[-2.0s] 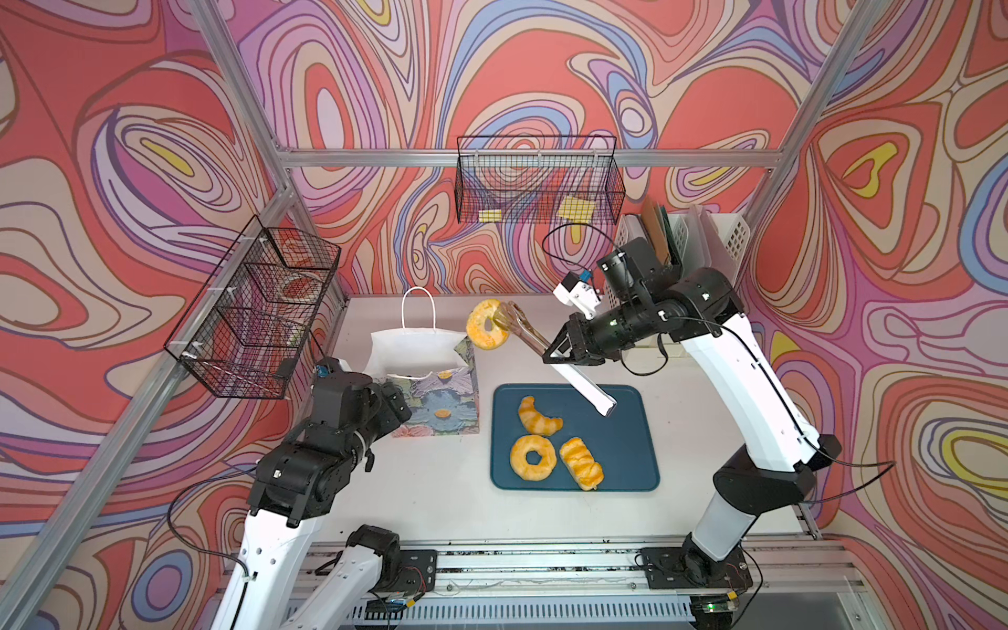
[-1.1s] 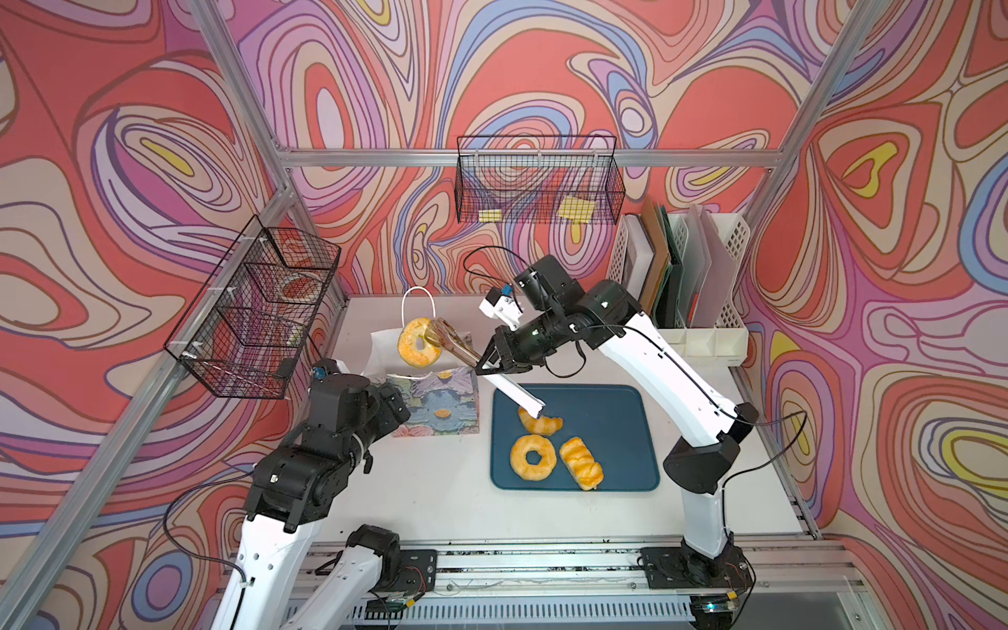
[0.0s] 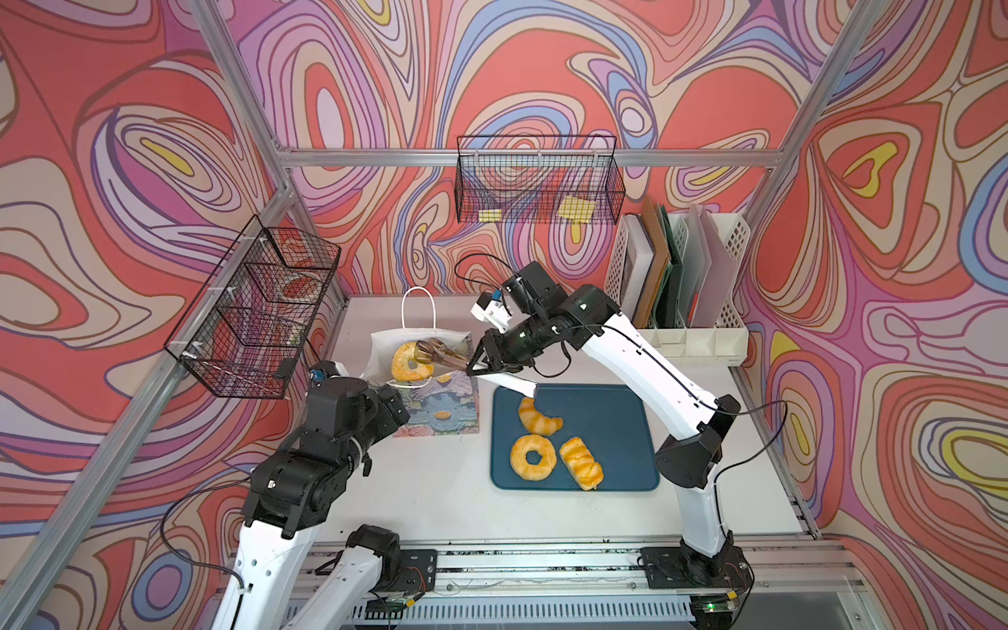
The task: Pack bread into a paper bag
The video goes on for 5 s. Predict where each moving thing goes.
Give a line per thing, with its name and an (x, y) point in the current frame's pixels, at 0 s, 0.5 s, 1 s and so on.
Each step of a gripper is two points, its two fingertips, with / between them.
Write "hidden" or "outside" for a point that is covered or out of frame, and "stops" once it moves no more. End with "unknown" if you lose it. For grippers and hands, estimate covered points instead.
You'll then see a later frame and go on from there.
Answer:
white-handled tongs: (476, 367) (473, 365) (472, 364) (474, 358) (499, 353) (547, 345) (567, 368) (608, 413) (635, 450) (637, 467) (634, 469)
robot's left gripper: (360, 416)/(398, 393) (360, 417)/(398, 394) (360, 417)/(398, 395) (360, 417)/(398, 395) (360, 417)/(399, 395) (362, 416)/(400, 394) (363, 416)/(401, 394) (369, 415)/(406, 394) (377, 412)/(413, 392) (383, 408)/(418, 388) (385, 407)/(419, 387)
robot's right gripper: (468, 372)/(477, 372) (466, 371)/(475, 371) (464, 370)/(475, 370) (467, 360)/(479, 361) (469, 361)/(480, 362) (537, 338)/(546, 341) (558, 368)/(568, 370) (598, 417)/(610, 420) (620, 453)/(633, 455) (625, 471)/(639, 474) (622, 475)/(638, 478)

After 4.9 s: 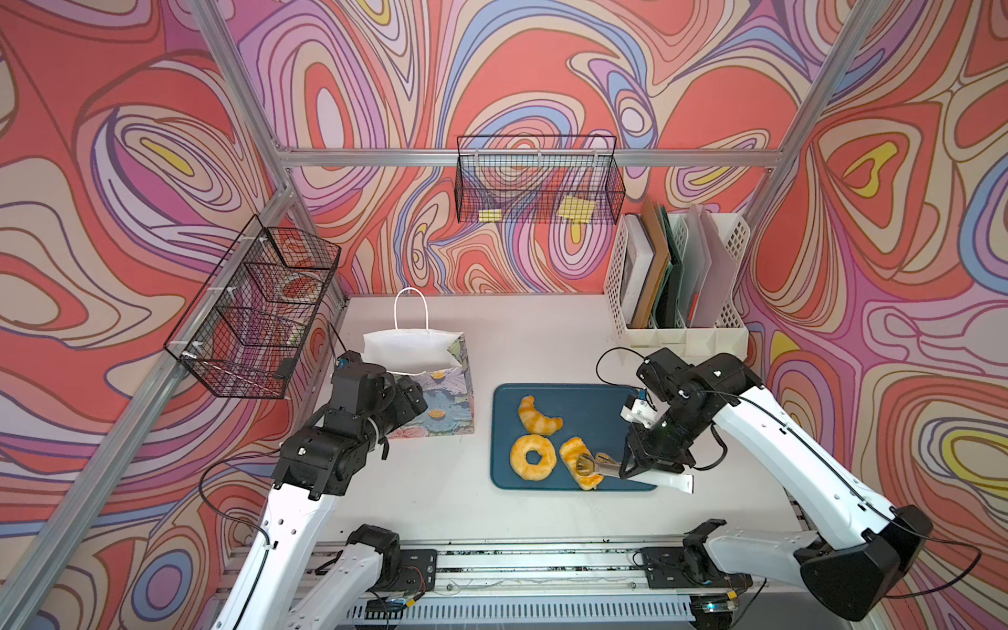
striped oblong bread: (581, 463) (581, 463) (581, 463) (581, 463) (576, 451) (567, 419) (535, 373) (495, 337) (450, 313) (412, 326) (414, 348)
white-handled tongs: (635, 471) (632, 464) (627, 460) (625, 474) (623, 465) (620, 440) (594, 400) (557, 367) (519, 349) (485, 360) (479, 374)
robot's left gripper: (385, 407)/(419, 387) (384, 407)/(419, 387) (385, 409)/(419, 389) (384, 409)/(418, 389) (383, 409)/(417, 388) (383, 409)/(417, 388) (382, 408)/(417, 387) (366, 418)/(402, 395) (360, 426)/(398, 402) stops
robot's right gripper: (622, 476)/(639, 479) (619, 468)/(636, 470) (613, 465)/(630, 467) (613, 476)/(626, 478) (614, 472)/(622, 473) (612, 449)/(618, 450) (590, 398)/(595, 398) (542, 359)/(546, 359) (507, 352)/(511, 352) (474, 361)/(478, 361) (471, 377)/(474, 377)

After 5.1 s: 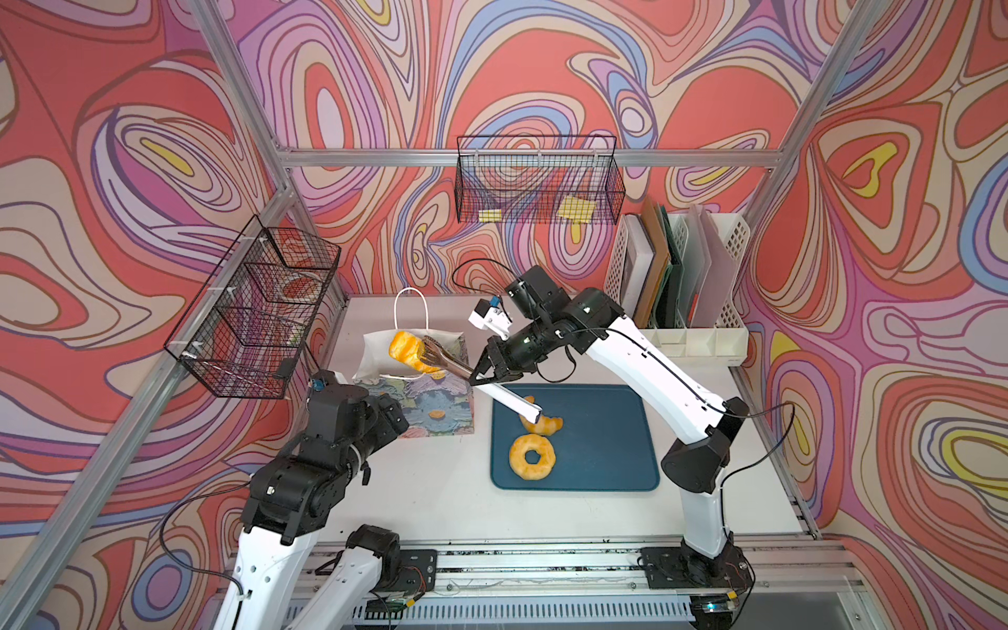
white-handled tongs: (479, 376) (475, 378) (472, 375) (501, 343) (556, 346) (570, 409) (575, 427) (571, 423) (569, 417) stops
robot's right gripper: (471, 382)/(475, 382) (467, 384)/(472, 384) (463, 380)/(470, 380) (492, 345)/(498, 346) (545, 347)/(550, 348) (560, 407)/(565, 409) (566, 427)/(572, 429) (561, 426)/(569, 428) (559, 415)/(569, 417) stops

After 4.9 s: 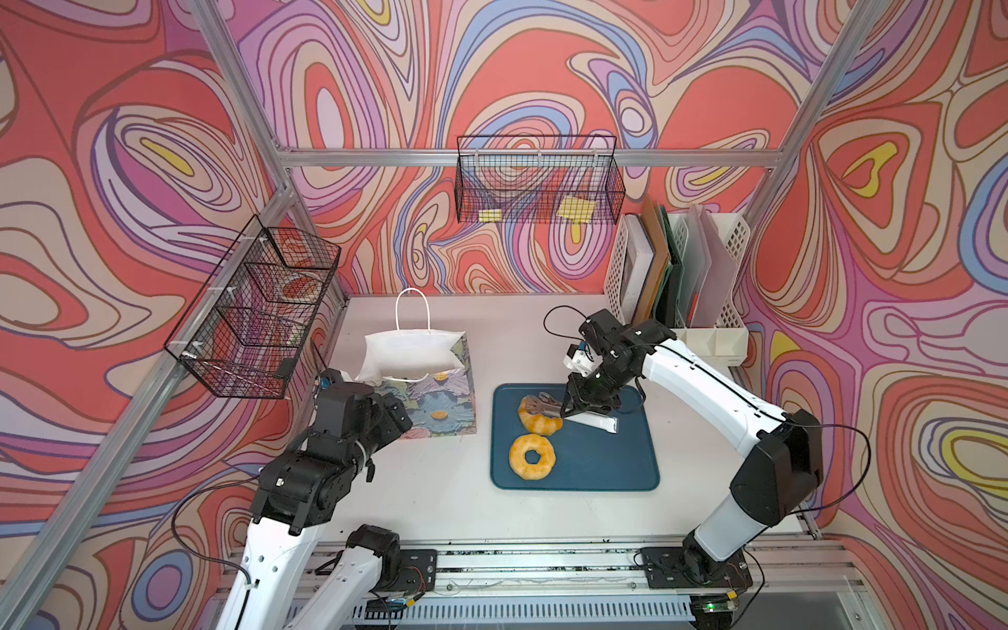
golden croissant: (539, 417) (540, 417) (540, 416) (539, 416) (539, 416) (539, 416) (539, 414) (537, 413) (537, 411) (540, 411) (539, 392)

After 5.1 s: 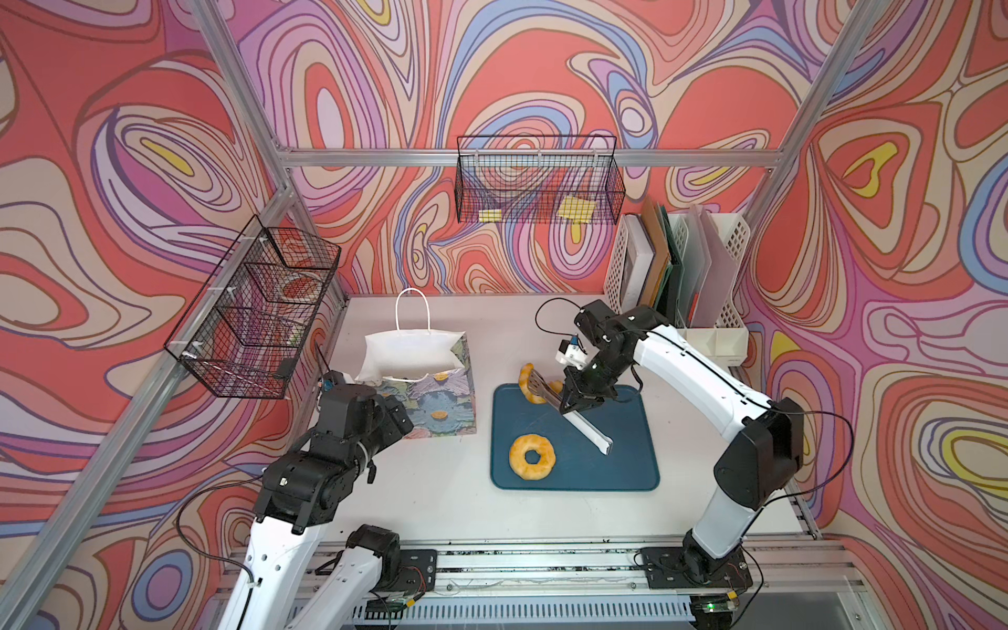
golden croissant: (539, 386) (513, 339) (482, 322) (439, 336) (414, 351) (407, 372) hidden hidden hidden hidden hidden
white-handled tongs: (569, 413) (554, 378) (526, 369) (484, 378) (459, 388) (453, 391) (463, 385) (500, 374) (550, 404) (584, 468) (592, 484)
robot's right gripper: (562, 411)/(566, 412) (547, 379)/(551, 379) (513, 370)/(517, 370) (476, 375)/(479, 375) (451, 393)/(454, 392) (447, 396)/(453, 395) (450, 389)/(457, 388) (482, 354)/(488, 354) (545, 407)/(551, 407) (577, 468)/(583, 469) (581, 483)/(589, 485)

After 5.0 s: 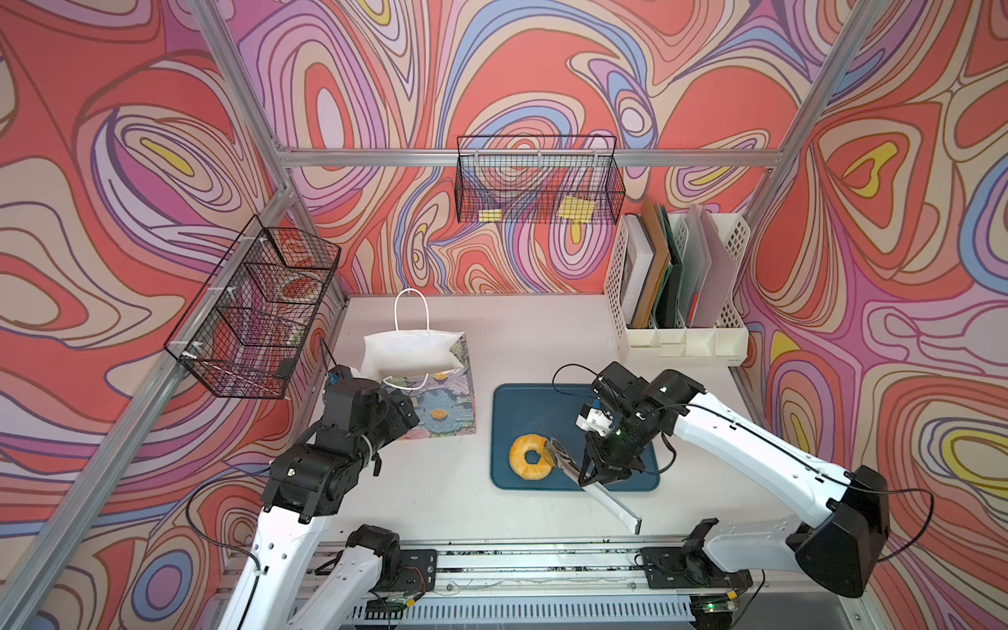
golden ring-shaped bread: (532, 457) (532, 457) (532, 457) (532, 457) (531, 455) (531, 454) (531, 450) (527, 428) (514, 392) (495, 340) (461, 300)
white-handled tongs: (592, 484) (586, 481) (589, 467) (586, 461) (584, 461) (584, 460) (583, 455) (579, 437) (573, 410) (561, 372) (533, 341)
robot's right gripper: (581, 483)/(589, 485) (575, 482)/(587, 484) (578, 467)/(589, 468) (578, 463)/(589, 463) (577, 462)/(588, 462) (577, 461)/(584, 460) (576, 458)/(581, 458) (571, 437)/(575, 437) (567, 413)/(571, 413) (554, 370)/(558, 370) (529, 339)/(532, 339)

